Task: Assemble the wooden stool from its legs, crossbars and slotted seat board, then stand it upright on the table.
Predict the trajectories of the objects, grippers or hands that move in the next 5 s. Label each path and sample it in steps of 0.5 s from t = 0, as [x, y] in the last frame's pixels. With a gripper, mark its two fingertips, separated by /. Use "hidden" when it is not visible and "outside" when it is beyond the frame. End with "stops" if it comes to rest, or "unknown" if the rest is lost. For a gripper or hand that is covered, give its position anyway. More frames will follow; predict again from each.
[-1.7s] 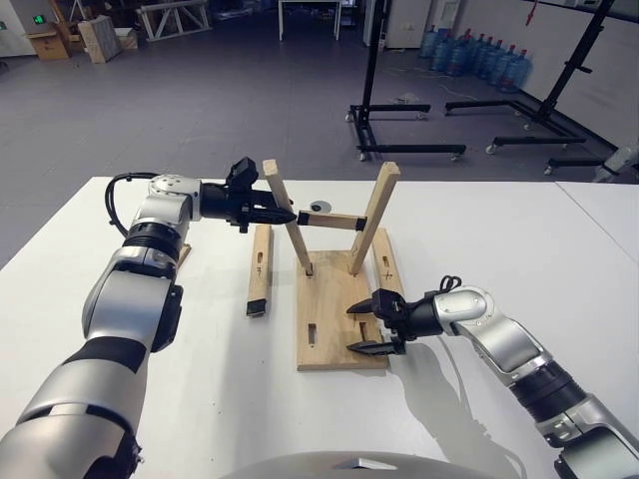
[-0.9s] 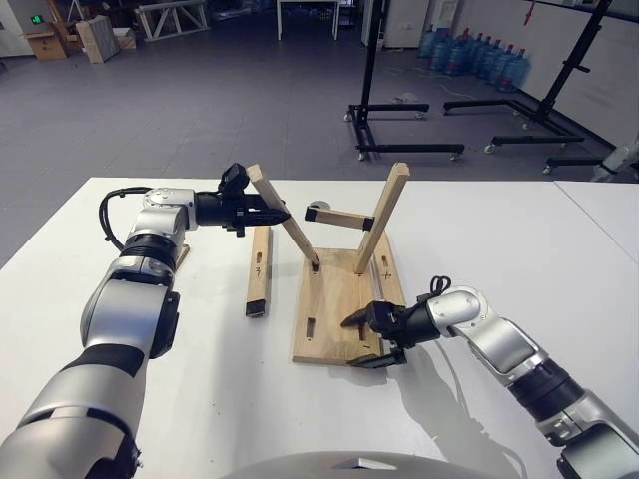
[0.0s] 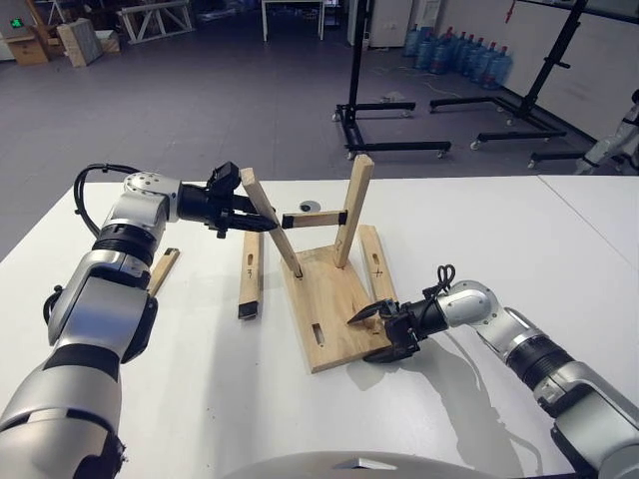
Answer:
slotted wooden seat board: [334, 306] [346, 301] [354, 296] stops
wooden leg: [274, 225] [286, 221] [295, 217] [295, 215] [296, 215] [298, 215] [299, 215] [295, 215] [298, 215] [302, 215] [305, 215]
wooden leg marked 2: [352, 213] [362, 208] [369, 204] [369, 204] [369, 204] [370, 204] [370, 205] [368, 203] [369, 203] stops
short wooden crossbar with black ends: [315, 219] [326, 215] [334, 211] [333, 211] [334, 211] [335, 211] [335, 212] [332, 210] [334, 210] [338, 211] [340, 212]
wooden leg marked 3: [251, 271] [259, 270] [265, 268] [264, 268] [264, 268] [264, 268] [265, 267] [263, 268] [263, 268] [266, 267] [269, 267]
wooden leg marked 4: [378, 272] [390, 274] [399, 275] [397, 274] [398, 274] [398, 274] [398, 274] [397, 274] [398, 274] [401, 276] [403, 276]
short wooden crossbar with black ends: [160, 274] [170, 269] [177, 265] [175, 265] [176, 265] [176, 265] [177, 265] [174, 266] [175, 266] [179, 265] [182, 264]
left gripper: [279, 226]/[275, 211] [291, 219]/[286, 206] [300, 215]/[294, 202] [299, 214]/[294, 201] [301, 214]/[296, 201] [303, 214]/[297, 201] [305, 214]/[299, 201] [301, 212]/[295, 200] [304, 212]/[298, 200] [309, 212]/[303, 200] [313, 213]/[307, 201]
right gripper: [362, 358]/[347, 322] [374, 357]/[357, 322] [382, 355]/[366, 319] [377, 336]/[367, 292] [349, 275]/[352, 236] [322, 213]/[338, 179] [312, 167]/[337, 135] [319, 160]/[346, 129] [329, 173]/[351, 144] [326, 184]/[342, 154] [326, 161]/[344, 128]

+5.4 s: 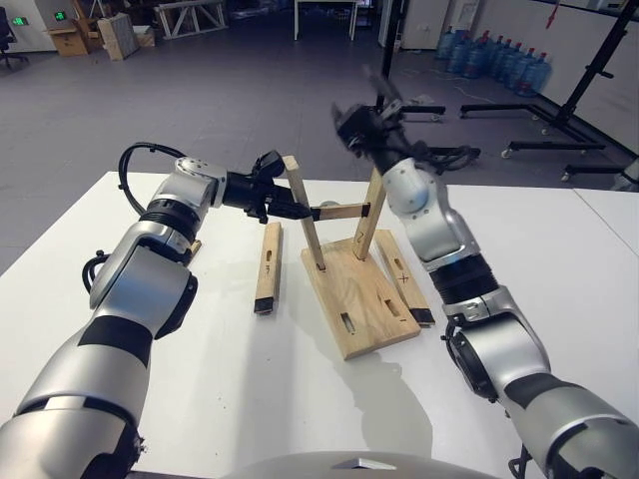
slotted wooden seat board: [357, 295] [364, 297] [367, 298] [371, 297] [381, 296] [384, 297] [383, 297] [382, 297] stops
wooden leg: [305, 215] [314, 216] [317, 216] [322, 216] [332, 216] [336, 217] [336, 218] [335, 218] stops
wooden leg marked 2: [373, 205] [384, 207] [387, 207] [393, 207] [402, 206] stops
short wooden crossbar with black ends: [340, 212] [351, 214] [354, 214] [360, 214] [369, 215] [373, 216] [373, 217] [372, 217] [369, 217] stops
wooden leg marked 4: [403, 276] [409, 280] [412, 281] [415, 281] [419, 281] [421, 280] [421, 280] [420, 280] stops
short wooden crossbar with black ends: [182, 264] [190, 261] [192, 261] [195, 260] hidden hidden hidden hidden hidden hidden hidden
left gripper: [313, 213]/[307, 201] [322, 215]/[316, 202] [325, 216]/[319, 202] [330, 217]/[324, 203] [340, 218]/[334, 203] [344, 220]/[339, 204] [344, 222]/[339, 205] [343, 222]/[338, 205] [340, 223]/[336, 206] stops
right gripper: [332, 103]/[364, 67] [312, 191]/[323, 158] [314, 187]/[328, 154] [318, 187]/[331, 154] [331, 153]/[354, 120] [339, 163]/[360, 130] [337, 194]/[352, 161] [336, 194]/[352, 162] [335, 199]/[352, 167] [400, 138]/[440, 131] [401, 154]/[442, 152]

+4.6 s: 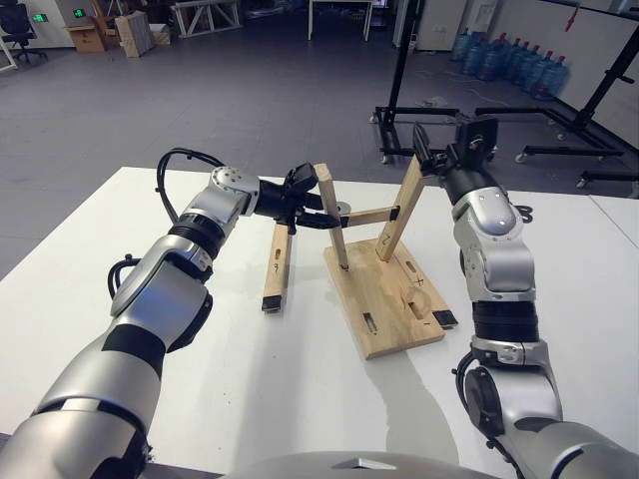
slotted wooden seat board: [380, 296] [377, 298] [384, 293] [393, 285] [388, 286] [351, 289] [339, 290] [331, 293] [323, 297] stops
wooden leg: [333, 219] [330, 219] [343, 240] [363, 264] [355, 262] [296, 231] [276, 221] [273, 217] [270, 214] stops
wooden leg marked 2: [403, 207] [402, 208] [375, 210] [347, 210] [346, 208] [341, 201] [339, 198] [343, 202] [346, 208] stops
short wooden crossbar with black ends: [368, 217] [365, 218] [357, 225] [351, 231] [349, 229] [319, 217] [310, 213] stops
wooden leg marked 3: [277, 266] [273, 267] [263, 268] [255, 269] [256, 269] [256, 269] [257, 268] [254, 264] [251, 259] stops
wooden leg marked 4: [419, 279] [416, 278] [408, 261] [403, 243] stops
left gripper: [340, 223]/[336, 206] [336, 225]/[333, 207] [336, 272]/[335, 250] [329, 317]/[328, 285] [317, 285]/[299, 255] [277, 257]/[248, 239] [284, 290]/[257, 270] [285, 299]/[259, 277] [282, 299]/[254, 277] [236, 290]/[203, 277] [191, 280]/[153, 276]
right gripper: [416, 123]/[461, 122] [397, 162]/[437, 160] [369, 194]/[406, 191] [395, 192]/[435, 189] [441, 256]/[468, 242] [399, 329]/[414, 299] [393, 301]/[411, 276] [387, 310]/[404, 283] [376, 333]/[389, 301] [366, 311]/[384, 283] [356, 288]/[378, 264]

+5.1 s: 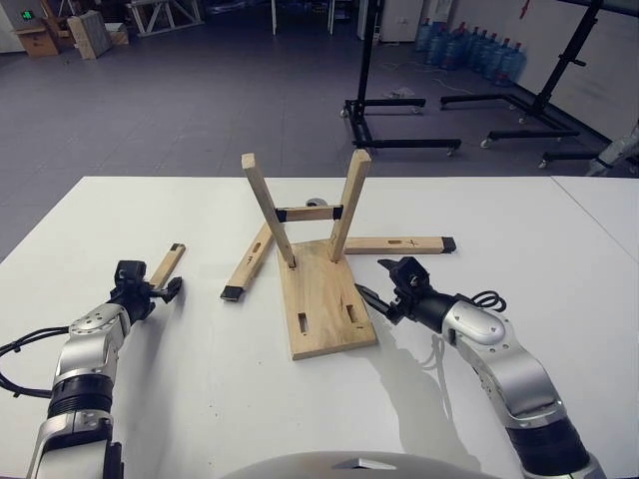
short wooden crossbar with black ends: [165, 269] [168, 271] [173, 269] [179, 245] [198, 193] [245, 182] [300, 181] [318, 180] [325, 182] [325, 183] [393, 191]
left gripper: [182, 278]/[143, 275] [180, 277]/[153, 274] [178, 278]/[161, 275] [186, 255]/[169, 256] [207, 211]/[186, 209] [250, 202]/[231, 195] [298, 202]/[282, 190] [316, 201]/[299, 188] [324, 200]/[309, 186] [330, 204]/[308, 188] [319, 218]/[294, 200]
right gripper: [354, 283]/[377, 260] [356, 283]/[378, 259] [365, 276]/[388, 254] [356, 280]/[378, 260] [360, 297]/[379, 274] [355, 251]/[372, 236] [348, 189]/[363, 186] [343, 157]/[354, 155] [343, 142]/[353, 136] [344, 142]/[354, 134] [401, 161]/[411, 154]

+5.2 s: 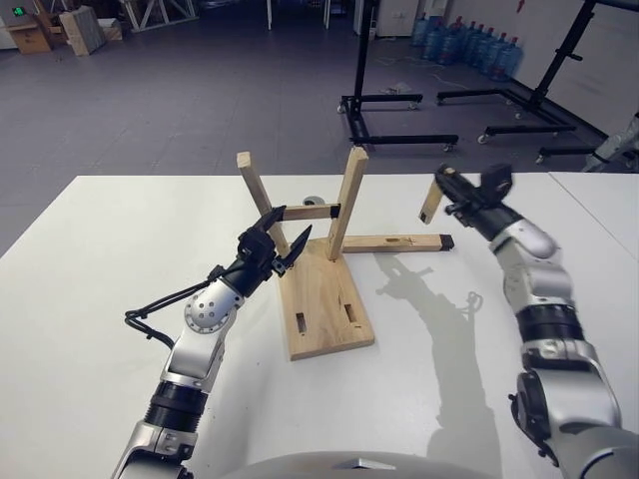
wooden leg marked 4: [397, 242] [404, 245] [401, 250] [397, 254] [396, 254] [399, 252] [401, 254] [403, 261] [405, 280] stops
short wooden crossbar with black ends: [435, 196] [449, 222] [447, 237] [433, 193] [408, 213] [403, 218] [402, 222] [404, 231] [409, 249] stops
left gripper: [312, 225]/[287, 206] [311, 231]/[284, 211] [303, 232]/[277, 214] [298, 226]/[272, 208] [301, 222]/[275, 205] [302, 224]/[276, 206] [300, 224]/[275, 206] [298, 226]/[273, 209] [294, 230]/[269, 213] stops
right gripper: [435, 173]/[445, 166] [443, 196]/[453, 192] [443, 213]/[453, 207] [435, 169]/[446, 162] [411, 190]/[421, 183] [405, 195]/[414, 189] [402, 201]/[412, 195] [403, 212]/[412, 206] [411, 231]/[421, 224] [409, 228]/[420, 221] [407, 213]/[424, 206]

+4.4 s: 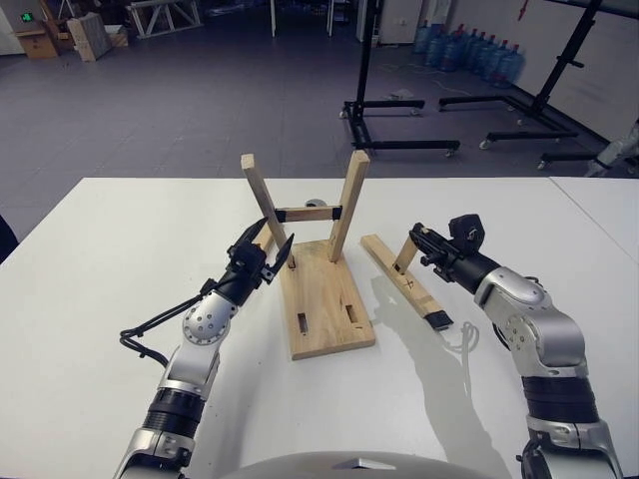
wooden leg marked 4: [405, 281] [406, 281] [406, 281] [406, 280] [405, 281] [403, 281] [403, 280] [403, 279] [403, 280] [432, 164] [334, 177]
short wooden crossbar with black ends: [408, 249] [409, 249] [410, 249] [410, 249] [410, 250] [410, 250] [411, 249] [412, 247] [412, 248] [510, 138] [418, 150]
left gripper: [294, 233]/[269, 217] [293, 233]/[268, 217] [293, 233]/[268, 217] [293, 234]/[268, 218] [295, 236]/[271, 219] [298, 238]/[274, 221] [294, 243]/[270, 226] [296, 247]/[270, 231] [300, 246]/[275, 232] [318, 234]/[307, 221] [326, 221]/[317, 222]
right gripper: [409, 231]/[419, 224] [407, 216]/[423, 209] [405, 201]/[426, 194] [403, 189]/[429, 181] [401, 184]/[428, 179] [398, 179]/[427, 178] [412, 241]/[444, 237] [411, 296]/[447, 288] [406, 301]/[433, 293] [443, 224]/[468, 217] [368, 248]/[385, 234]

